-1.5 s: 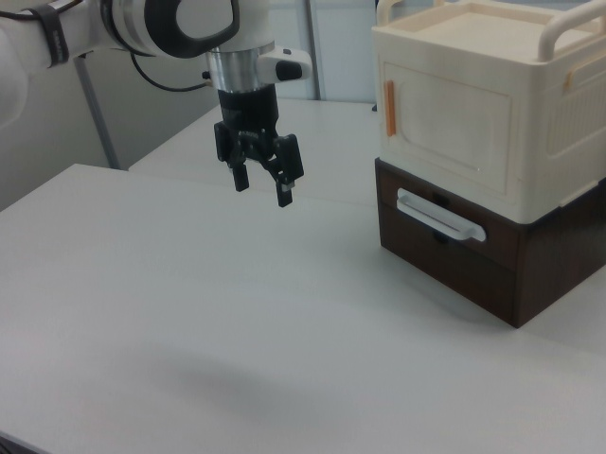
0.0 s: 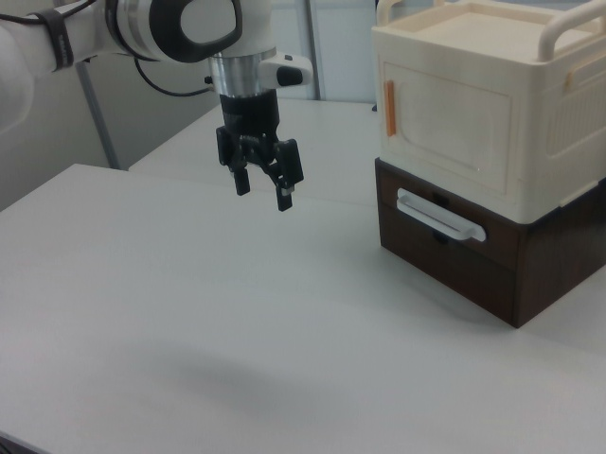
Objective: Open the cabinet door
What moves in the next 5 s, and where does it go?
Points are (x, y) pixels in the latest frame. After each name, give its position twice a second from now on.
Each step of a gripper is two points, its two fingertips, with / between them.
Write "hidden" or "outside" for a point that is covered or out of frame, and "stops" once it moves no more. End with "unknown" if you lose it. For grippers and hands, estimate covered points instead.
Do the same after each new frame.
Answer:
cream cabinet door with orange handle: (445, 129) (445, 129) (445, 129) (445, 129) (445, 129) (446, 128) (445, 129) (438, 133) (427, 138) (422, 146) (420, 155)
gripper: (286, 208)/(248, 194) (321, 175)/(283, 163) (366, 139)/(330, 127) (389, 123)/(355, 112) (408, 120)/(379, 110) (402, 111)/(388, 107) (395, 110)/(389, 108) (377, 119)/(372, 117) (342, 170)/(322, 159) (296, 206)/(264, 187) (287, 207)/(253, 189)

